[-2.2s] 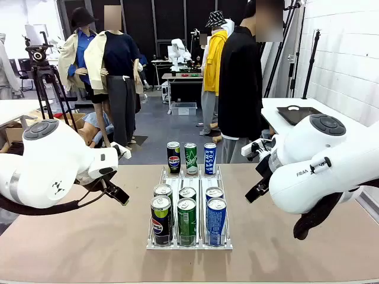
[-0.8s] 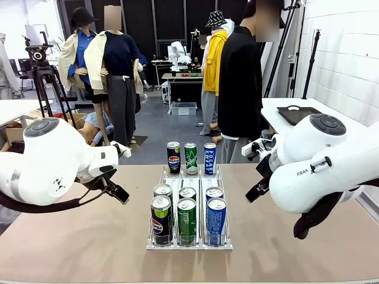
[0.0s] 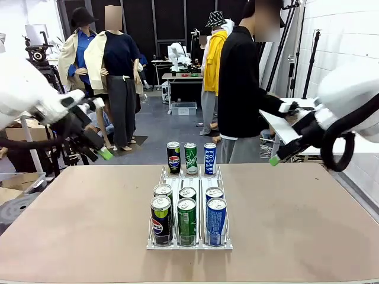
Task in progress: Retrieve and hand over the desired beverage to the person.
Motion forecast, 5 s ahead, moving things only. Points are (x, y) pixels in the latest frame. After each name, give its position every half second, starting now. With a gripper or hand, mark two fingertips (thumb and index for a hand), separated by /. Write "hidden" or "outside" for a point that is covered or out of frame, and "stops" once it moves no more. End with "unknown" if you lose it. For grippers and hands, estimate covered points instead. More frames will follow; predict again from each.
dark serving tray: (302, 116) (291, 110) (281, 105) (253, 110) (215, 123) (198, 129) (196, 131) (194, 132) (195, 138) (195, 143) (193, 143)
hand on the left: outside outside (250, 96)/(253, 110) (227, 102)/(226, 116) (188, 113)/(180, 126) (171, 119)/(160, 131) (168, 120)/(158, 132) (165, 122)/(155, 134) (179, 131)/(168, 142) (196, 145)/(182, 153) (199, 151)/(185, 159)
hand on the right: outside outside (290, 81)/(293, 92) (273, 92)/(276, 103) (244, 110)/(249, 121) (232, 119)/(237, 130) (230, 122)/(235, 132) (229, 125)/(233, 134) (230, 132)/(234, 139) (230, 139)/(233, 144) (227, 140)/(231, 146)
robot's left gripper: (111, 161)/(98, 162) (84, 136)/(78, 146) (57, 127)/(57, 141) (57, 141)/(60, 152) (54, 135)/(58, 147) stops
robot's right gripper: (284, 159)/(271, 164) (306, 148)/(305, 142) (334, 156)/(339, 145) (333, 152)/(338, 140) (338, 146)/(343, 134) stops

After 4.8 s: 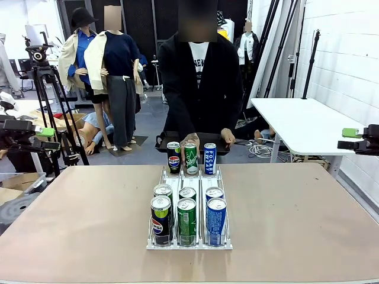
green soda can: (191, 159) (193, 150) (192, 119) (191, 102) (190, 103) (189, 102) (189, 102) (190, 107) (190, 120) (191, 146) (192, 157)
hand on the left: (198, 153)/(184, 160) (201, 147)/(187, 158) (199, 115)/(185, 123) (198, 98)/(185, 103) (197, 99)/(184, 104) (197, 99)/(184, 104) (196, 99)/(183, 103) (197, 104)/(184, 108) (198, 116)/(184, 122) (199, 141)/(185, 148) (190, 148)/(178, 155)

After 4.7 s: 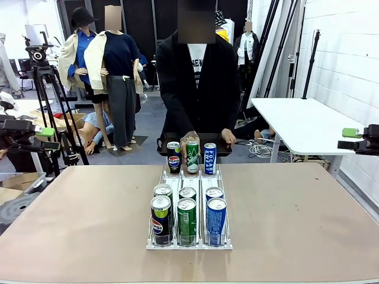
hand on the left: (200, 151)/(185, 159) (184, 146)/(173, 153) (169, 140)/(161, 148) (159, 136)/(154, 145) (158, 135)/(154, 143) (156, 135)/(154, 142) outside outside outside outside outside
robot's left gripper: (54, 134)/(59, 146) (54, 135)/(60, 147) (53, 129)/(63, 143) (71, 119)/(79, 133) (102, 124)/(103, 133) (127, 129)/(122, 135) (149, 143)/(140, 144) (174, 161)/(158, 156) (187, 183)/(167, 172) (196, 198)/(175, 184) (199, 203)/(176, 189)

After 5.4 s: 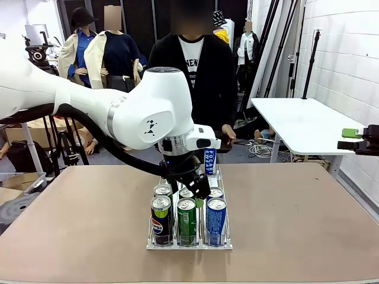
robot's left gripper: (200, 205)/(177, 192) (199, 208)/(176, 195) (199, 210)/(176, 198) (199, 215)/(176, 203) (200, 220)/(177, 208) (200, 220)/(177, 208) (200, 220)/(177, 208) (200, 220)/(177, 208) (199, 220)/(177, 209) (198, 218)/(183, 210) (197, 217)/(183, 210)

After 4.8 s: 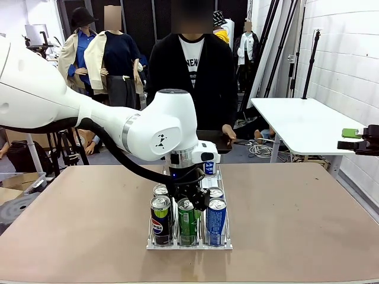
green soda can: (188, 222) (188, 222) (187, 219) (183, 200) (169, 168) (145, 149) (121, 131) (95, 119) (77, 116) stops
robot's left gripper: (198, 217)/(183, 210) (197, 217)/(183, 210) (197, 217)/(183, 210) (192, 193)/(177, 186) (183, 158)/(167, 153) (162, 138)/(144, 133) (125, 122)/(109, 119) (103, 109)/(87, 107) (86, 110)/(70, 108) stops

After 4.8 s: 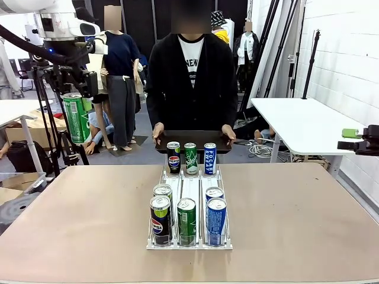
dark serving tray: (193, 142) (193, 136) (193, 130) (194, 123) (194, 134) (195, 150) (193, 155) (192, 156) stops
green soda can: (77, 118) (77, 118) (77, 118) (77, 118) (77, 118) (79, 118) (89, 107) (115, 104) (144, 103) (158, 112) (164, 121)
hand on the left: (156, 137)/(156, 144) (155, 130)/(155, 138) (155, 124)/(153, 131) (150, 114)/(147, 124) (140, 122)/(139, 136) (130, 140)/(134, 154) (126, 146)/(131, 159) (125, 146)/(130, 159) stops
hand on the right: (232, 137)/(230, 144) (232, 131)/(231, 138) (232, 124)/(231, 132) (238, 113)/(241, 123) (247, 121)/(249, 135) (258, 138)/(254, 152) (258, 143)/(253, 156) stops
robot's left gripper: (88, 111)/(72, 108) (88, 111)/(72, 108) (88, 111)/(72, 108) (88, 111)/(72, 108) (88, 111)/(72, 108) (88, 111)/(73, 109) (98, 100)/(82, 99) (124, 92)/(109, 91) (153, 95)/(139, 94) (170, 104)/(156, 103) (175, 114)/(161, 112)

